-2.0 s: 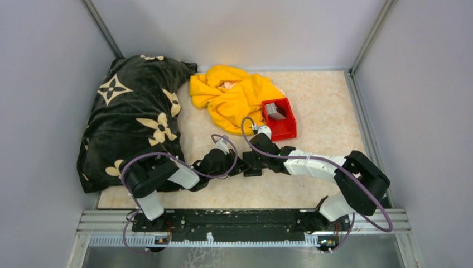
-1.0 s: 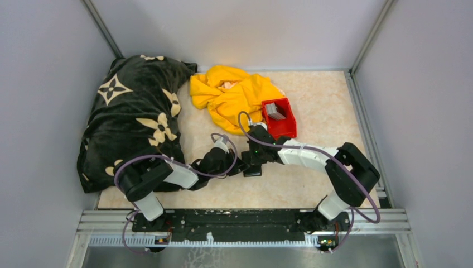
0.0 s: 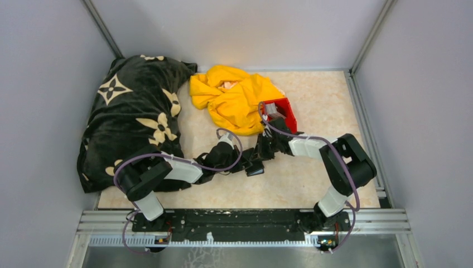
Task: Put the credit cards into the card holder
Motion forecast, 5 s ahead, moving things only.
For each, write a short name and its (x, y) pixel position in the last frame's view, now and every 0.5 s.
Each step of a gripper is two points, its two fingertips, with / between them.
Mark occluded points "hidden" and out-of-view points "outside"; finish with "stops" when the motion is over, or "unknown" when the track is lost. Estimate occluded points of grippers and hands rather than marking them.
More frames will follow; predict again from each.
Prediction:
black card holder: (253, 162) (252, 162) (252, 162) (252, 162) (252, 162) (252, 162) (253, 162) (253, 162) (257, 160) (262, 158) (263, 158)
robot's left gripper: (251, 165)/(251, 165) (250, 165)/(250, 165) (250, 166)/(250, 166) (250, 165)/(250, 165) (239, 169)/(241, 169) (247, 147)/(247, 147) (255, 153)/(255, 153) (246, 156)/(247, 156) (236, 157)/(237, 157) (236, 167)/(237, 167) (247, 166)/(248, 166)
robot's right gripper: (252, 160)/(252, 160) (252, 160)/(252, 160) (251, 161)/(251, 161) (252, 160)/(252, 160) (252, 160)/(252, 160) (252, 160)/(252, 160) (252, 160)/(252, 160) (249, 158)/(250, 159) (250, 154)/(256, 155) (253, 152)/(258, 153) (270, 149)/(270, 149)

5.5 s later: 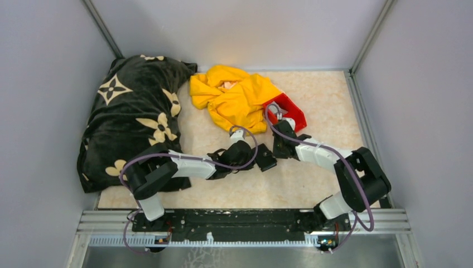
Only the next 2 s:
robot's left gripper: (253, 161)/(254, 161) (250, 158)/(251, 158) (245, 157)/(246, 157) (226, 149)/(239, 148) (195, 139)/(215, 135)
robot's right gripper: (277, 154)/(277, 154) (273, 157)/(273, 157) (270, 160)/(270, 160) (278, 151)/(283, 151) (287, 129)/(310, 133)

